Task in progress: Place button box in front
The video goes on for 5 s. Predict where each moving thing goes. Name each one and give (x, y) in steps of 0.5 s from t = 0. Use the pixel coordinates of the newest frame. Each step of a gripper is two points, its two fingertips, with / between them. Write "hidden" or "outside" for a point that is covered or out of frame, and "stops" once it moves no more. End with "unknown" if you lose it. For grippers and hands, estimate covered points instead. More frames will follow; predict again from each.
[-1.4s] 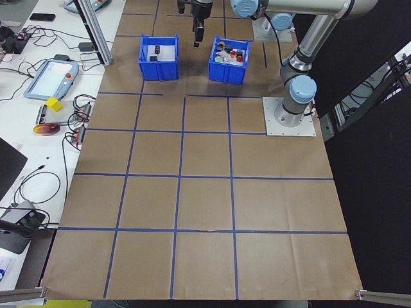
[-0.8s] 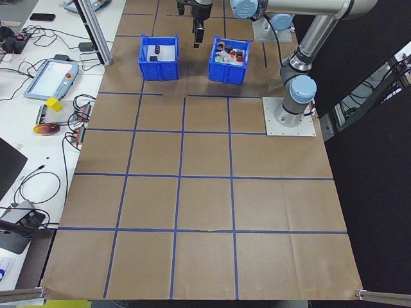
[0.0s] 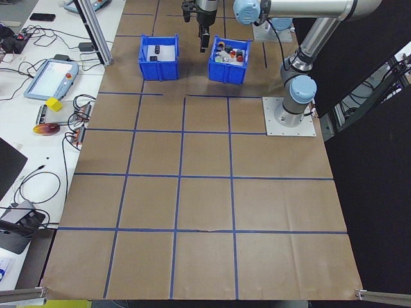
blue bin with colorful buttons: (229, 60) (229, 60) (229, 60) (229, 60) (229, 60) (229, 60) (229, 60) (217, 63) (203, 65) (186, 64) (166, 54)
blue bin with black parts: (159, 58) (159, 58) (159, 58) (159, 58) (158, 58) (157, 57) (156, 57) (153, 41) (150, 23) (154, 9) (172, 4)
left gripper: outside outside outside (162, 37)/(180, 37) (165, 40)/(178, 40) (168, 45)/(177, 45) (171, 49)/(176, 49) (169, 34)/(173, 34) (167, 16)/(170, 16) (165, 3)/(168, 3) outside
right gripper: (202, 53)/(204, 46) (216, 51)/(223, 47) (231, 49)/(242, 49) (245, 47)/(261, 51) (245, 51)/(258, 54) (245, 55)/(253, 57) (244, 60)/(249, 60) (233, 62)/(237, 63) (220, 64)/(224, 65) (205, 64)/(209, 65) (184, 61)/(188, 61)

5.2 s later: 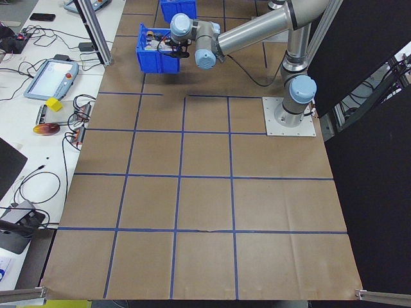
blue bin with black parts: (178, 3) (182, 4) (187, 5) (191, 6) (195, 8) (199, 9) (206, 11) (210, 26) (213, 40) (214, 50) (215, 53)
left gripper: outside outside outside outside outside outside (223, 4)/(226, 4) (226, 18)/(230, 18) (229, 31)/(232, 31) (230, 41)/(233, 41) (224, 44)/(235, 45)
right gripper: (177, 60)/(180, 60) (176, 61)/(180, 61) (176, 62)/(180, 62) (176, 64)/(180, 64) (176, 64)/(181, 64) (175, 62)/(182, 62) (172, 52)/(186, 53) (193, 50)/(197, 46) (207, 50)/(205, 43) (209, 52)/(209, 45) (205, 54)/(205, 47)

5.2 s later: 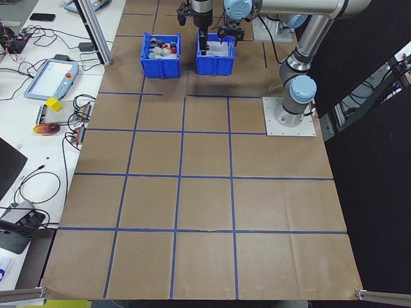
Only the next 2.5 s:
left gripper: (221, 44)/(236, 46) (220, 27)/(235, 29) (220, 16)/(235, 18) outside outside outside
right gripper: (203, 55)/(204, 47) (204, 54)/(204, 46) (204, 52)/(205, 45) (203, 50)/(204, 43) (202, 48)/(203, 42) (201, 47)/(202, 40)

